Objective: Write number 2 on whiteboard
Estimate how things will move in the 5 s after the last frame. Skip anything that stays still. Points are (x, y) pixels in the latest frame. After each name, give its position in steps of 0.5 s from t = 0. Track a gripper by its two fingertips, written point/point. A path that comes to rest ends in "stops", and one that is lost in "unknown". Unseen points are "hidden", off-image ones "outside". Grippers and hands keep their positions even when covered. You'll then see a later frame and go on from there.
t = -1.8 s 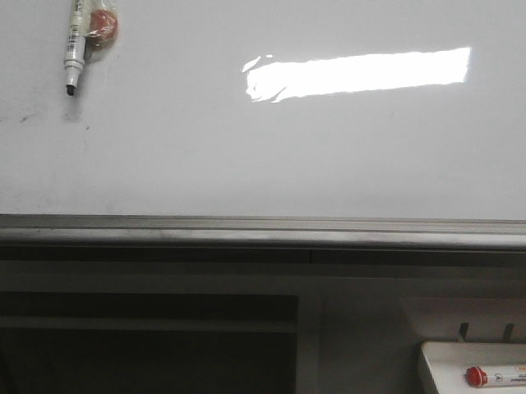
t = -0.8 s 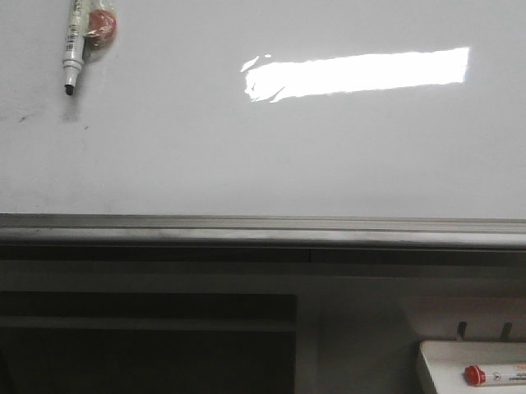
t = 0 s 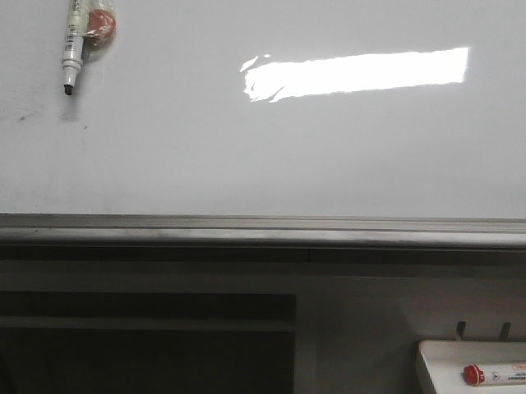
black-tipped white marker with red magnet: (80, 25) (80, 25) (78, 23) (118, 16) (157, 10) (197, 3) (197, 3) (196, 10) (181, 4) (156, 0) (158, 5)
left gripper: outside outside (85, 18)/(35, 30) (117, 30)/(88, 22) (149, 41)/(141, 14) (181, 52)/(194, 7) (181, 53)/(194, 7) (173, 62)/(186, 16) outside outside outside

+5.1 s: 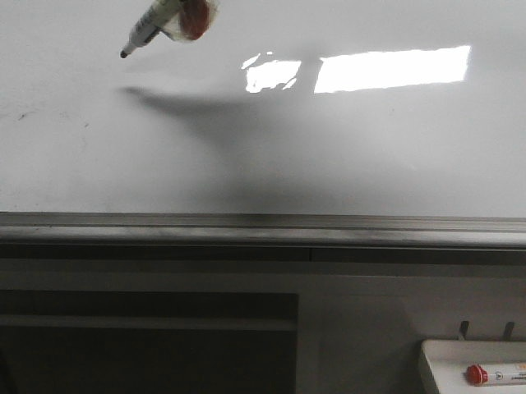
black-tipped white marker with red magnet: (171, 7) (218, 0) (286, 0) (243, 85) (282, 86) (488, 38) hidden hidden hidden hidden hidden
right gripper: outside outside outside (248, 69)/(262, 70) (289, 69)/(302, 70) (510, 12)/(517, 20) outside outside outside outside outside

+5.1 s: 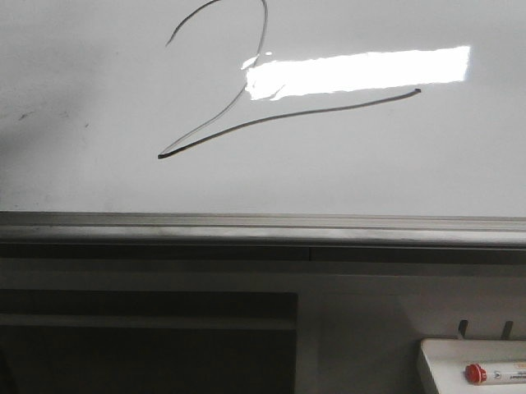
black-tipped white marker with red magnet: hidden (43, 15) (66, 38) (68, 53) (70, 68) (71, 74) stops
left gripper: outside (76, 36)/(51, 44) (94, 64)/(72, 69) outside outside outside outside outside outside outside outside

